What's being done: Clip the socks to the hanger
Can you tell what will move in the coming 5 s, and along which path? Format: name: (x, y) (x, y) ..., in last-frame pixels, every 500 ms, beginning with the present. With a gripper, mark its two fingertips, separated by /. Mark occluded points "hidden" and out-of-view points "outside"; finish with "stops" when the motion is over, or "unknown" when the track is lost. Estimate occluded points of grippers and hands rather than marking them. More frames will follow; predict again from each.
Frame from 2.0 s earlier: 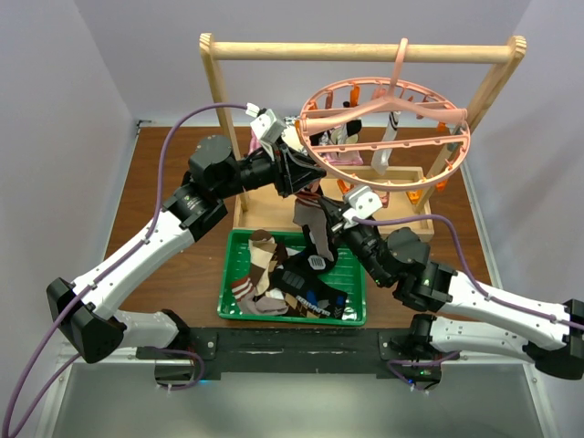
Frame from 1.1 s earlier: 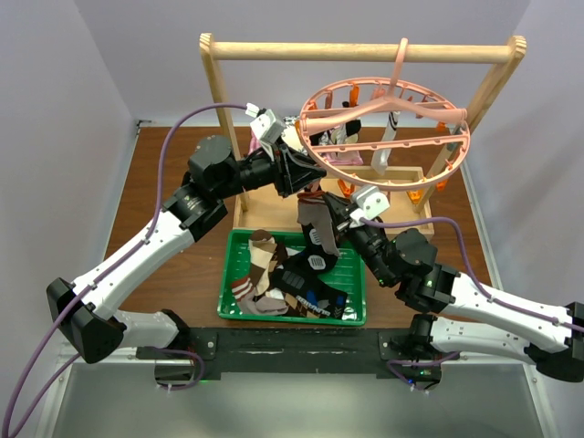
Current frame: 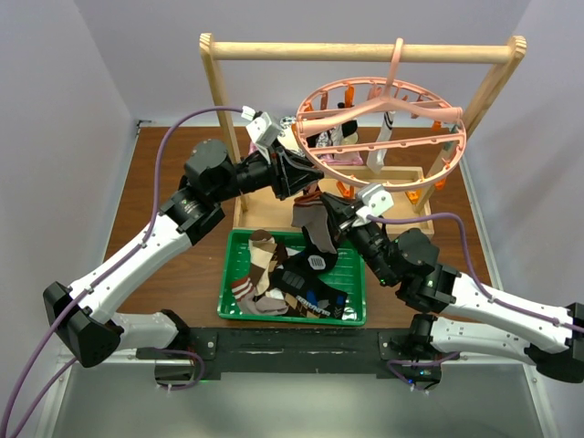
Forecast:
robot's left gripper: (320, 168)/(323, 173) (320, 168)/(323, 173) (320, 169)/(323, 174) (320, 169)/(323, 174) (320, 169)/(323, 174) (319, 169)/(323, 174) (319, 169)/(323, 175) (319, 169)/(322, 175) (319, 169)/(322, 175) (308, 156)/(326, 184) (285, 151)/(311, 172)
robot's right gripper: (322, 193)/(322, 193) (314, 199)/(314, 199) (318, 196)/(318, 196) (318, 193)/(318, 193) (317, 193)/(317, 193) (316, 193)/(316, 193) (320, 191)/(320, 191) (323, 193)/(323, 193) (328, 189)/(328, 189) (320, 189)/(320, 189) (289, 188)/(290, 188)

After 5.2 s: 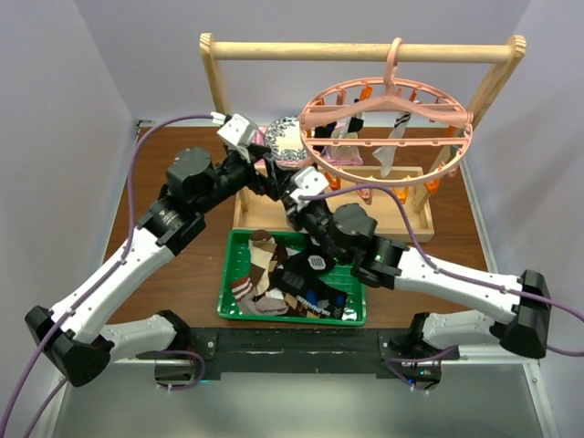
pink round clip hanger: (386, 127) (388, 125) (384, 122) (384, 121) (386, 113) (389, 106) (393, 113) (394, 118) (393, 120) (392, 120) (386, 119)
grey sock with red-striped cuff: hidden (318, 224) (346, 226) (371, 223) (360, 218) (341, 216) (334, 215) (327, 213) (324, 211) stops
white sock with black stripes: (391, 145) (388, 143) (359, 138) (346, 131) (356, 117) (372, 110) (385, 122) (394, 130) (400, 135) stops
grey pinstriped sock with black cuff: (347, 130) (345, 129) (326, 127) (316, 138) (320, 123) (335, 110) (348, 120) (350, 122) (358, 120) (364, 118) (355, 120)
robot's left gripper: (270, 149)/(299, 168) (237, 139)/(269, 152) (274, 156)/(294, 172) (317, 178)/(324, 198) (345, 187)/(351, 208) (312, 146)/(332, 156) (304, 122)/(327, 132) (297, 113)/(320, 123) (294, 110)/(317, 120) (294, 110)/(316, 119) (290, 108)/(312, 117)
robot's right gripper: (277, 189)/(280, 186) (249, 182)/(281, 160) (345, 185)/(381, 168) (411, 176)/(449, 181) (368, 173)/(406, 172) (319, 171)/(353, 163) (279, 172)/(310, 158) (349, 173)/(381, 154) (371, 194)/(405, 182) (382, 193)/(419, 185) (388, 182)/(397, 180)

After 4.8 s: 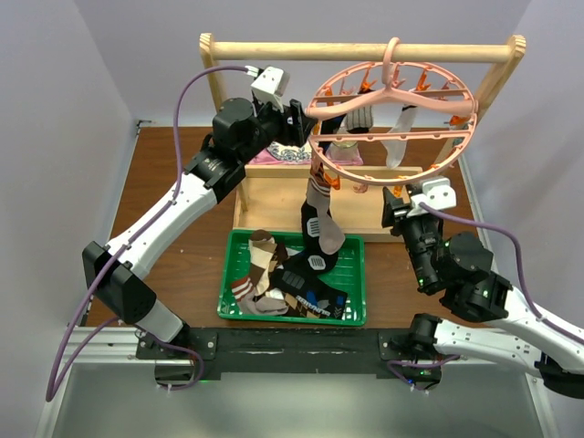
pink round clip hanger: (392, 120) (378, 118) (323, 115) (333, 116) (344, 119) (340, 121) (344, 121) (339, 119) (343, 121) (342, 121) (334, 119)
grey sock with red-striped cuff: (323, 210) (318, 208) (259, 179) (268, 210) (277, 194) (268, 194) (276, 187) (266, 194) (269, 188) (268, 182) (262, 182)
black sock with white patch: (314, 207) (311, 204) (274, 145) (285, 123) (306, 133) (301, 125) (310, 126) (309, 122) (315, 124) (316, 124) (307, 123)
white sock with black stripes: (399, 136) (396, 134) (340, 134) (363, 135) (390, 139) (388, 153) (397, 163) (383, 152) (388, 155) (385, 154) (368, 152)
grey pinstriped sock with black cuff: (360, 119) (348, 122) (301, 101) (332, 113) (348, 123) (353, 117) (347, 122) (356, 119) (361, 123) (357, 123) (344, 122)
robot's left gripper: (293, 110)/(315, 118) (280, 106)/(309, 118) (248, 87)/(285, 106) (280, 155)/(300, 179) (294, 171)/(308, 192) (294, 188)/(304, 214) (258, 180)/(279, 202) (281, 186)/(294, 209) (296, 186)/(299, 192) (297, 186)/(300, 192) (292, 184)/(294, 189)
robot's right gripper: (384, 186)/(405, 181) (368, 183)/(377, 180) (328, 179)/(330, 179) (320, 178)/(320, 178) (317, 181)/(317, 181) (302, 180)/(302, 180) (296, 178)/(296, 178) (288, 179)/(288, 179) (286, 178)/(286, 178) (286, 181)/(304, 172) (333, 178)/(353, 173)

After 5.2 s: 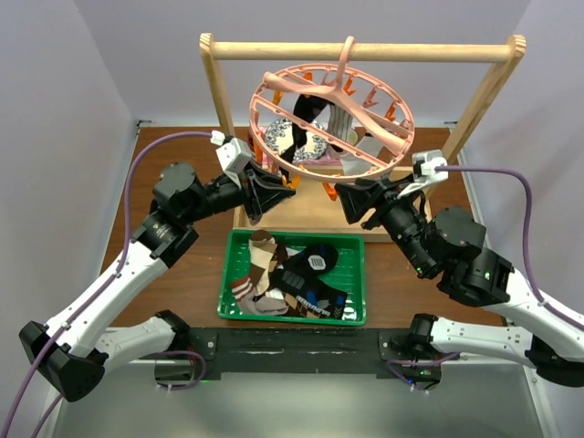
pink round clip hanger: (332, 120) (344, 124) (342, 124) (340, 122) (352, 119) (359, 117) (355, 116) (352, 116) stops
grey sock with red-striped cuff: (260, 184) (271, 175) (272, 175) (270, 174) (278, 176) (286, 165) (286, 165) (286, 164) (285, 166) (285, 167) (280, 165)
black sock with white patch: (304, 123) (322, 126) (320, 126) (317, 126) (326, 128) (332, 133) (333, 135) (333, 138) (333, 136) stops
white sock with black stripes: (362, 155) (397, 163) (389, 165) (387, 162) (393, 155) (401, 156) (401, 155) (402, 153) (402, 151) (402, 149) (407, 146)
grey pinstriped sock with black cuff: (340, 124) (372, 132) (365, 132) (360, 131) (375, 123) (385, 119) (383, 117) (381, 114) (381, 113) stops
robot's left gripper: (292, 184)/(294, 189) (291, 183)/(294, 188) (291, 183)/(294, 188) (290, 183)/(293, 188) (289, 184)/(294, 192) (289, 179)/(298, 197) (278, 161)/(301, 177) (272, 163)/(295, 173) (274, 166)/(296, 172) (278, 165)/(294, 168) (278, 170)/(292, 173)
robot's right gripper: (337, 182)/(356, 178) (332, 196)/(350, 193) (332, 176)/(347, 176) (336, 169)/(348, 172) (331, 164)/(334, 165) (330, 164)/(333, 165) (320, 166)/(322, 167) (318, 165)/(320, 166) (315, 165)/(318, 165) (312, 166)/(315, 166) (309, 168)/(312, 168)

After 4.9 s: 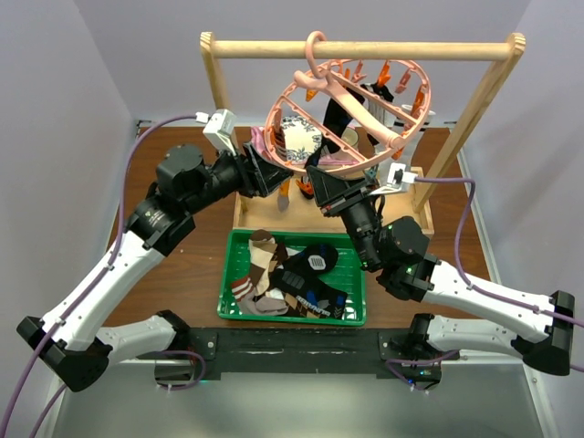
pink round clip hanger: (349, 116) (347, 116) (344, 116) (341, 116) (340, 116) (339, 116) (339, 118) (332, 119) stops
grey sock with red-striped cuff: (281, 168) (278, 164) (277, 169) (276, 169) (275, 168) (273, 165) (273, 166) (269, 164) (262, 163) (272, 163) (262, 158)
white sock with black stripes: (407, 147) (406, 146) (403, 147) (397, 146) (395, 146) (394, 147) (390, 150) (393, 155) (378, 153) (396, 178) (379, 167)
grey pinstriped sock with black cuff: (377, 111) (376, 110) (372, 110) (370, 109) (369, 109) (368, 110) (365, 115) (367, 119) (362, 120) (370, 134) (367, 130)
robot's left gripper: (277, 168)/(292, 171) (280, 174)/(293, 177) (281, 174)/(294, 177) (274, 171)/(295, 178) (273, 174)/(294, 181) (277, 174)/(286, 177) (279, 175)/(283, 176) (278, 169)/(279, 170) stops
robot's right gripper: (310, 167)/(312, 168) (308, 167)/(310, 168) (307, 168)/(310, 168) (306, 169)/(308, 169) (304, 170)/(307, 170) (304, 170)/(307, 170) (303, 173)/(309, 173) (300, 195)/(315, 188) (261, 242)/(272, 227) (283, 207)/(298, 190) (282, 188)/(296, 175)

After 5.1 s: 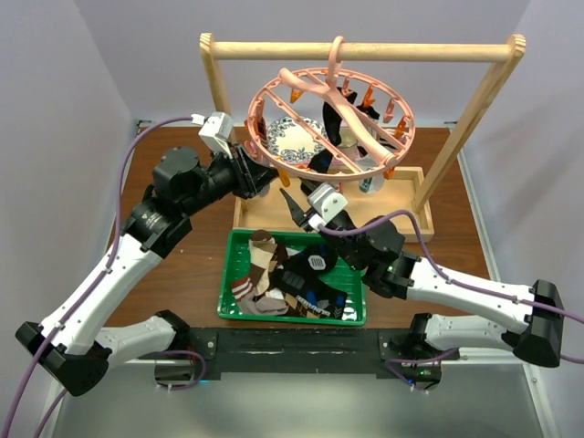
grey sock with red-striped cuff: (261, 158) (268, 162) (262, 162) (265, 162) (267, 163) (270, 161) (276, 156) (273, 153) stops
white sock with black stripes: (377, 165) (391, 181) (390, 173) (385, 175) (385, 176) (392, 176) (401, 178) (398, 176) (392, 173) (383, 169) (387, 167)
grey pinstriped sock with black cuff: (366, 129) (364, 135) (359, 134) (363, 134) (362, 136) (366, 134) (379, 132) (376, 129) (372, 124) (368, 118) (367, 118)
robot's left gripper: (274, 169)/(278, 170) (274, 169)/(278, 170) (262, 170)/(283, 176) (271, 169)/(289, 177) (277, 165)/(290, 173) (281, 167)/(288, 172) (282, 167)/(284, 169) (281, 167)/(284, 169) (276, 167)/(279, 170) (274, 173)/(278, 176) (274, 174)/(278, 177)
robot's right gripper: (282, 186)/(297, 173) (281, 182)/(288, 176) (285, 178)/(289, 175) (282, 184)/(286, 181) (280, 186)/(284, 183) (280, 187)/(283, 184) (285, 192)/(294, 186) (297, 222)/(310, 208) (301, 272)/(316, 261) (307, 263)/(323, 259) (323, 257)/(338, 260)

